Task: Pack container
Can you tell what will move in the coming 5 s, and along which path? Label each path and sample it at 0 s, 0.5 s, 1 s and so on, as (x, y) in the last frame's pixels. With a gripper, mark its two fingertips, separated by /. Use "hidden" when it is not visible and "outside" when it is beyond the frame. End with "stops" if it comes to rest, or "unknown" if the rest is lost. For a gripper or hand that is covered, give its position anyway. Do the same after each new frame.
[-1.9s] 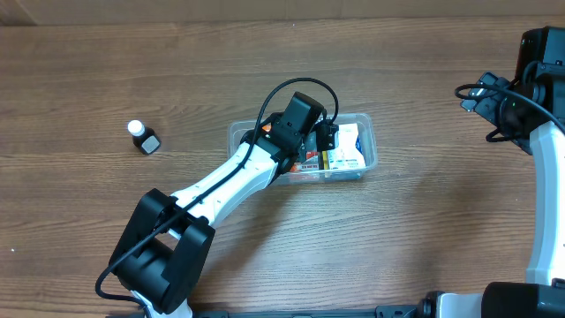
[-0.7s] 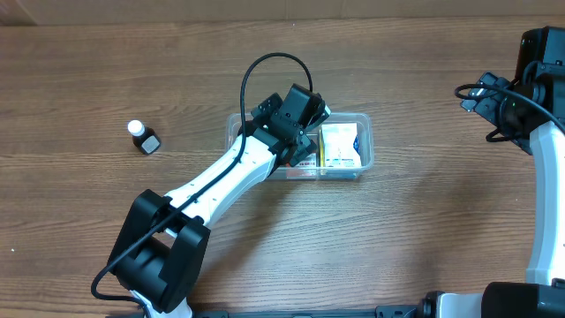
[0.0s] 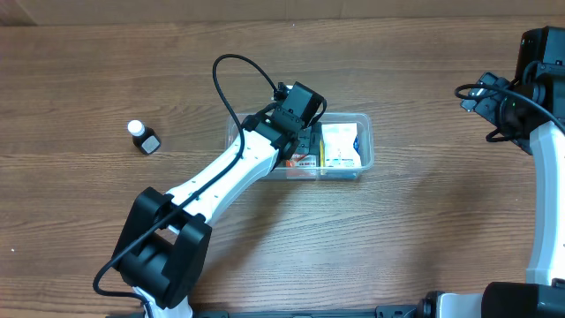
dark bottle with white cap: (144, 138) (144, 138) (144, 138) (144, 138) (144, 138) (144, 138) (144, 138) (148, 138) (150, 140) (151, 140) (163, 124)
robot's left gripper: (266, 130)/(308, 135) (272, 134)/(312, 137) (276, 129)/(315, 131) (277, 129)/(312, 134) (277, 117)/(316, 124) (228, 91)/(276, 94) (108, 118)/(156, 107) (130, 128)/(169, 124) (145, 126)/(154, 125) (139, 134)/(160, 132) (151, 129)/(159, 128)

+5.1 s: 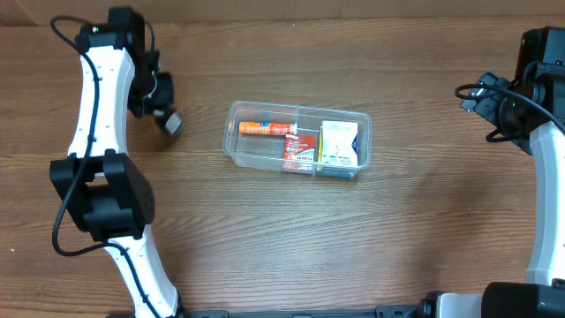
dark bottle with white cap: (167, 118) (224, 125) (256, 132) (258, 139) stops
robot's left gripper: (160, 111)/(169, 110) (242, 78)/(251, 82) (249, 134)/(258, 137) (253, 131)/(261, 133) (243, 129)/(269, 136) (218, 92)/(266, 104) (126, 145)/(196, 146) (144, 137)/(205, 139) (153, 160)/(199, 156) (156, 181)/(202, 182) (140, 189)/(186, 185)

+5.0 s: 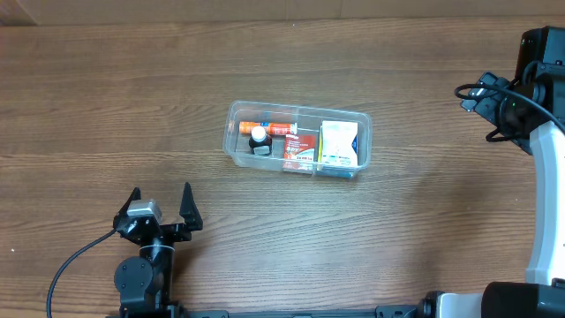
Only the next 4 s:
robot's right gripper: (472, 111)/(522, 136) (472, 111)/(522, 136) (472, 111)/(522, 136) (463, 137)/(516, 154) (420, 170)/(462, 175) (410, 179)/(450, 183) (407, 181)/(453, 181) stops

